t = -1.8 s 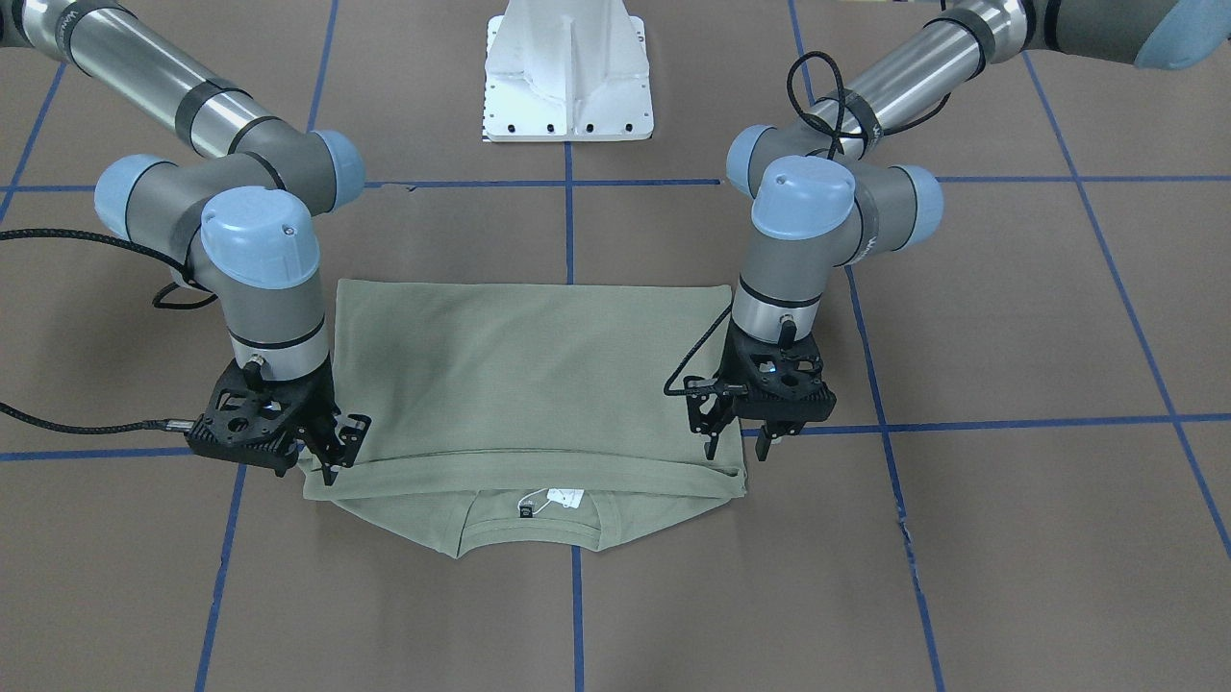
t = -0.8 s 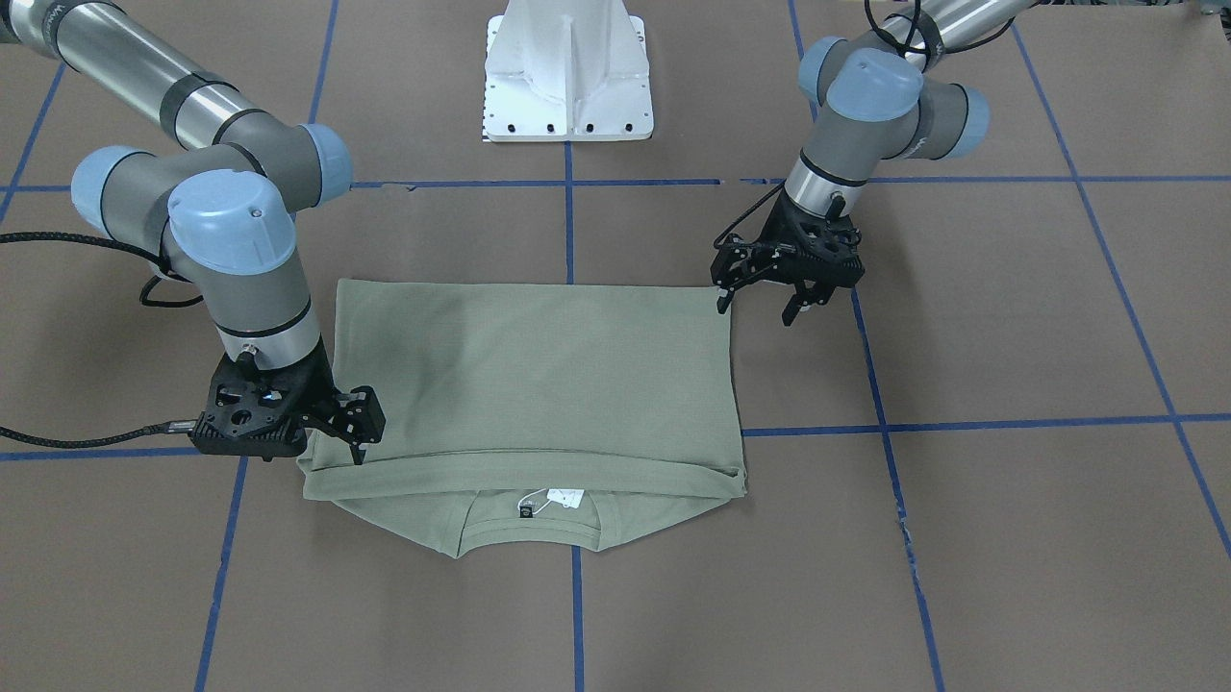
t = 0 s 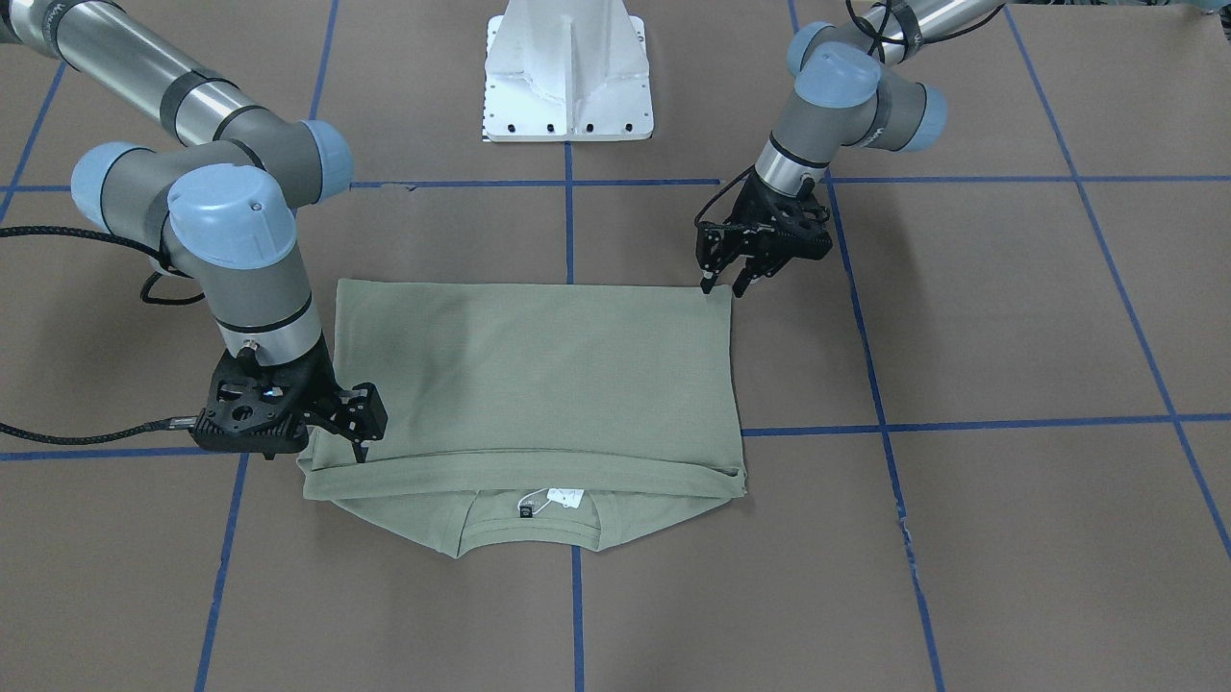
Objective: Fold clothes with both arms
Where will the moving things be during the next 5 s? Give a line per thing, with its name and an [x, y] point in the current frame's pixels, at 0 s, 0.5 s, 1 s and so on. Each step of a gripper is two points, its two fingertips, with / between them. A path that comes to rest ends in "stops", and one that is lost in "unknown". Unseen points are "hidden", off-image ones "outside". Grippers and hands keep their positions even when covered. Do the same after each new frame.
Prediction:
olive green T-shirt: [533, 404] [533, 404] [558, 408] [586, 414] [629, 451] [666, 486] [683, 491] stops
robot's left gripper: [735, 296]/[704, 292] [732, 297]/[709, 294] [721, 294]/[720, 294] [789, 332]/[788, 331] [871, 469]/[869, 468] [910, 595]/[908, 595] [914, 584]/[873, 580] [910, 541]/[831, 526] stops
robot's right gripper: [360, 459]/[276, 457] [360, 458]/[276, 456] [359, 459]/[275, 456] [360, 458]/[276, 455] [362, 456]/[279, 454] [370, 450]/[287, 448] [449, 429]/[374, 421] [531, 428]/[476, 417] [533, 424]/[489, 415] [522, 424]/[488, 416] [515, 424]/[492, 419]

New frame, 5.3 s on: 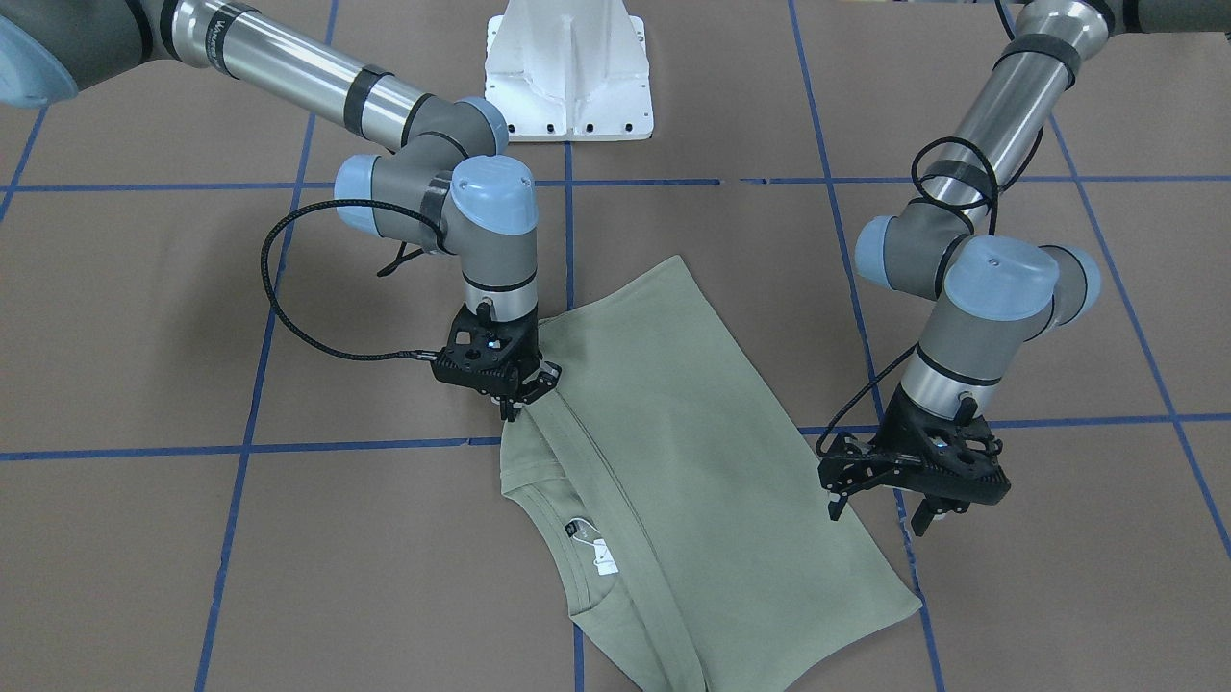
olive green T-shirt: [689, 492] [646, 450] [604, 408] [595, 398] stops
robot's left gripper: [912, 532]/[835, 516] [915, 530]/[838, 514] [914, 529]/[837, 513] [913, 529]/[836, 513] [911, 528]/[834, 512] [909, 527]/[833, 511] [903, 523]/[828, 507] [901, 519]/[826, 503] stops
robot's right gripper: [510, 420]/[509, 420] [511, 368]/[510, 368] [480, 257]/[478, 257] [477, 244]/[449, 242] [526, 263]/[462, 268] [539, 280]/[480, 288] [527, 292]/[487, 296] [528, 288]/[486, 293] [539, 283]/[496, 289] [528, 299]/[491, 304] [529, 305]/[492, 309]

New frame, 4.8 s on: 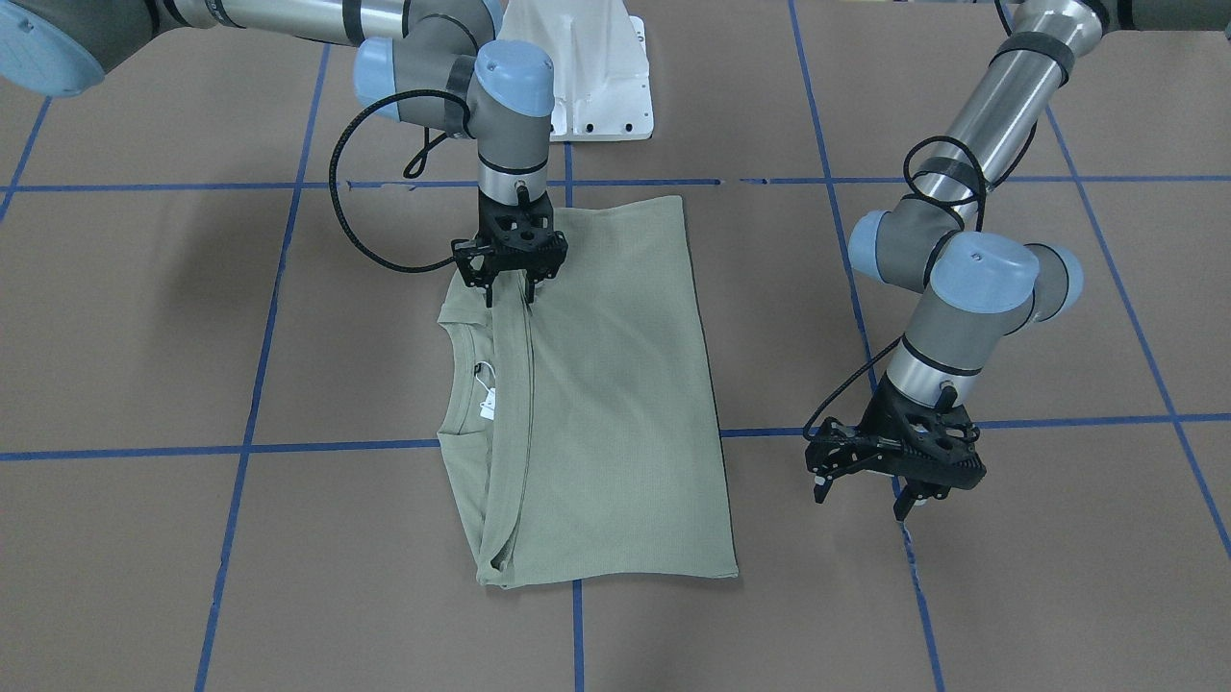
robot's right gripper: [528, 302]/[490, 307] [532, 308]/[495, 312] [516, 313]/[488, 315] [465, 304]/[444, 305] [432, 298]/[409, 299] [499, 308]/[471, 311] [513, 334]/[488, 337] [505, 339]/[485, 342] [489, 342]/[489, 342] [438, 335]/[437, 336] [450, 330]/[407, 335]

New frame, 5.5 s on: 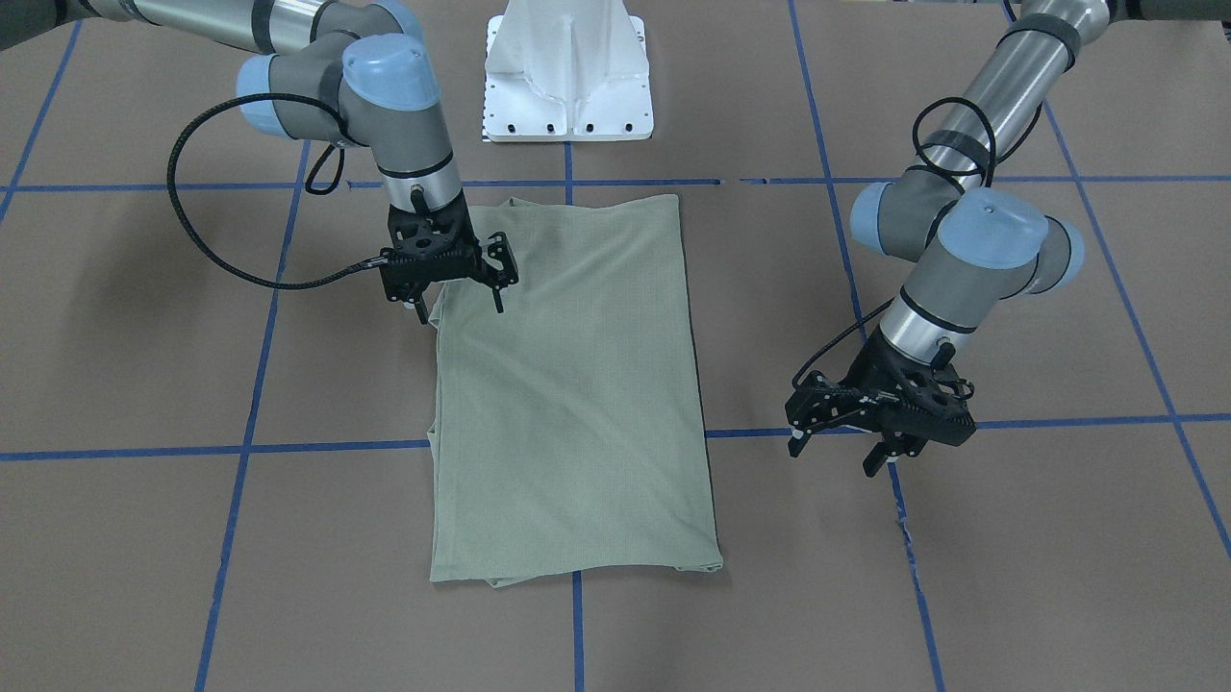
robot's left gripper: [863, 475]/[794, 456] [803, 329]/[745, 307] [736, 224]/[690, 216] [682, 206]/[644, 204] [680, 206]/[641, 205] [677, 210]/[644, 210] [671, 216]/[647, 216] [658, 215]/[656, 215] stops
robot's right gripper: [497, 313]/[427, 324] [483, 260]/[423, 266] [489, 235]/[434, 239] [491, 232]/[437, 236] [491, 232]/[437, 235] [492, 231]/[438, 234] [493, 230]/[439, 234] [506, 222]/[459, 218] [516, 214]/[469, 203] [509, 228]/[462, 215] [512, 233]/[464, 220]

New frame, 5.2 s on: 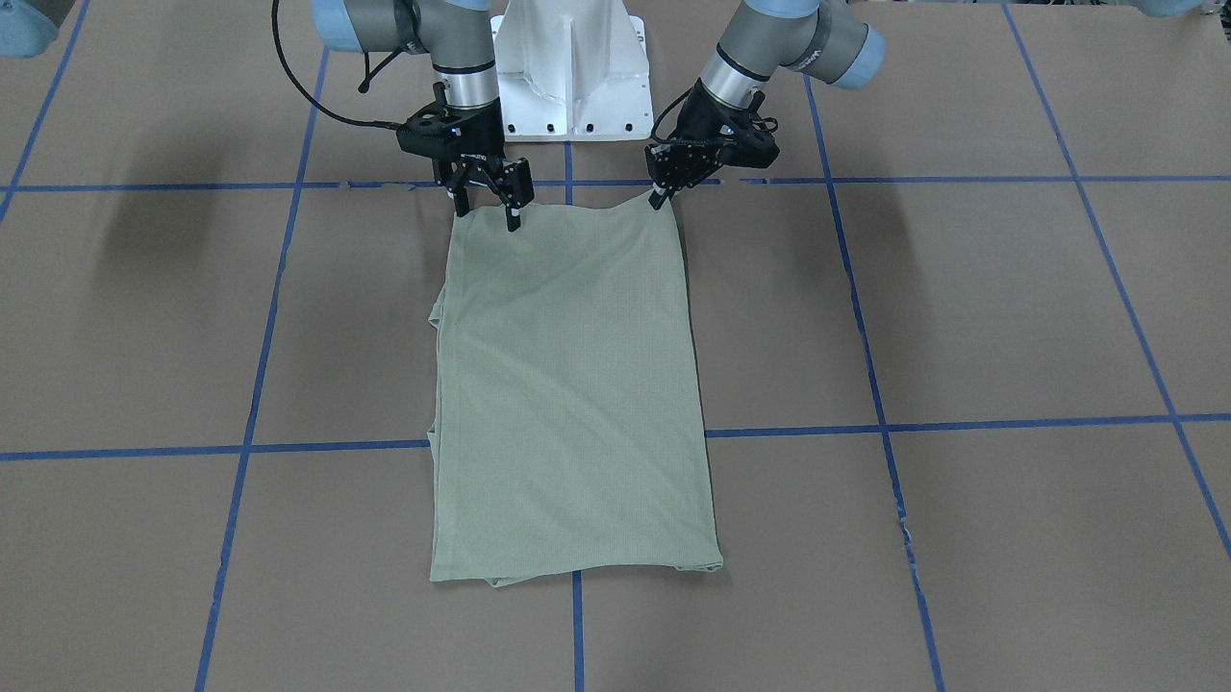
olive green T-shirt: [571, 390] [571, 390] [571, 390] [571, 371] [571, 298] [573, 262] [577, 297] [579, 317] stops
robot's left gripper: [656, 209]/[654, 209] [655, 207]/[653, 207] [655, 207]/[653, 207] [655, 173]/[653, 173] [665, 60]/[663, 59] [639, 119]/[637, 118] [666, 220]/[663, 220] [681, 295]/[679, 295] [687, 327]/[685, 328] [693, 329]/[681, 329] [730, 322]/[669, 317]
robot's right gripper: [514, 234]/[467, 221] [522, 238]/[479, 226] [519, 239]/[498, 233] [507, 206]/[503, 205] [482, 89]/[477, 89] [498, 145]/[493, 144] [502, 247]/[497, 246] [514, 308]/[509, 307] [505, 346]/[500, 344] [518, 350]/[500, 345] [568, 317]/[506, 307]

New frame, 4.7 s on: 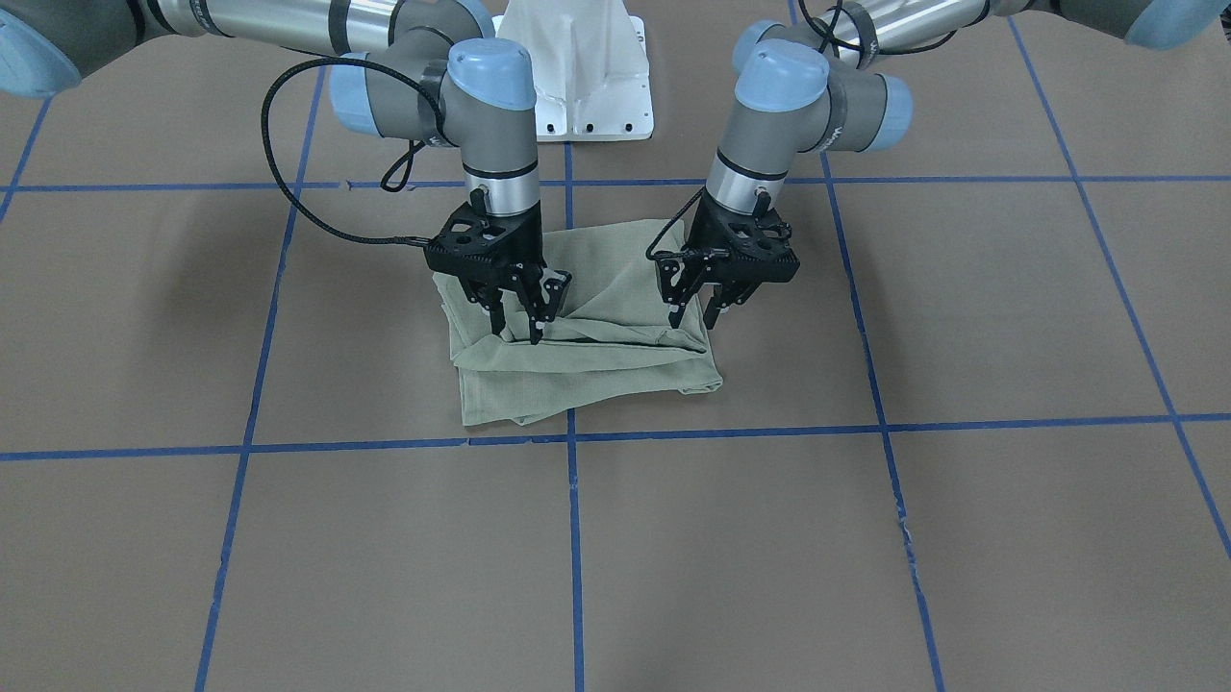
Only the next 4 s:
robot's left gripper: [703, 328]/[677, 327] [733, 321]/[668, 315] [734, 321]/[668, 315] [735, 320]/[669, 314] [728, 317]/[664, 310] [702, 313]/[640, 307] [737, 363]/[673, 365] [821, 456]/[752, 464] [904, 432]/[824, 423]
robot's right gripper: [533, 344]/[504, 336] [574, 306]/[510, 297] [560, 326]/[495, 319] [485, 442]/[414, 428] [458, 498]/[379, 491] [475, 491]/[395, 489] [475, 490]/[395, 489] [469, 487]/[389, 486] [377, 484]/[292, 492]

